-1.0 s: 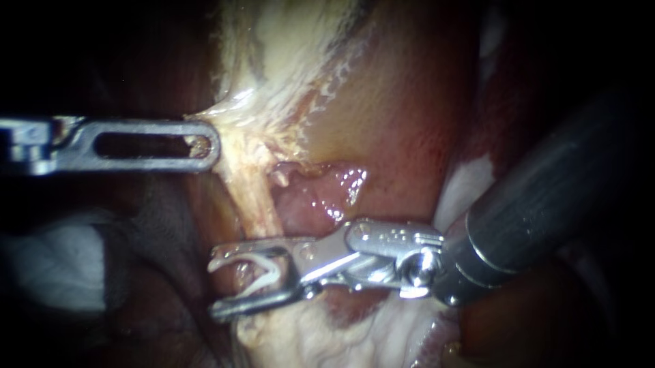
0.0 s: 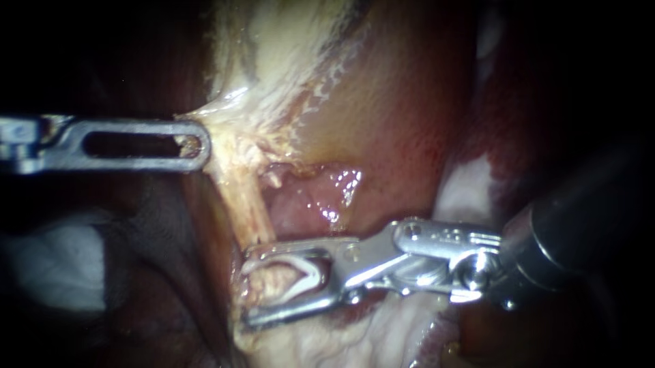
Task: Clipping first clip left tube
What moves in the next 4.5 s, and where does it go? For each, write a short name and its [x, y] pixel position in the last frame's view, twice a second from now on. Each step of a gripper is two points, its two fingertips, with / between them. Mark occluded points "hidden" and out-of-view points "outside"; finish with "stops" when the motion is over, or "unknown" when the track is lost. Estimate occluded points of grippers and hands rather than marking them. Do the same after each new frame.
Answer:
white surgical clip: [288, 278] [295, 269] [283, 263] [275, 260] [267, 266] [254, 286] [240, 289] [231, 284] [228, 283] [224, 281]
pale tissue tube: [245, 227] [239, 229] [232, 229] [229, 229] [231, 230] [225, 233] stops
right gripper: [245, 258]/[246, 322] [251, 245]/[252, 309] [244, 234]/[242, 297] [241, 232]/[233, 293] [242, 237]/[227, 302] [214, 264]/[213, 329] [198, 268]/[200, 325] [194, 266]/[193, 311] [191, 270]/[190, 302] [188, 275]/[188, 294]

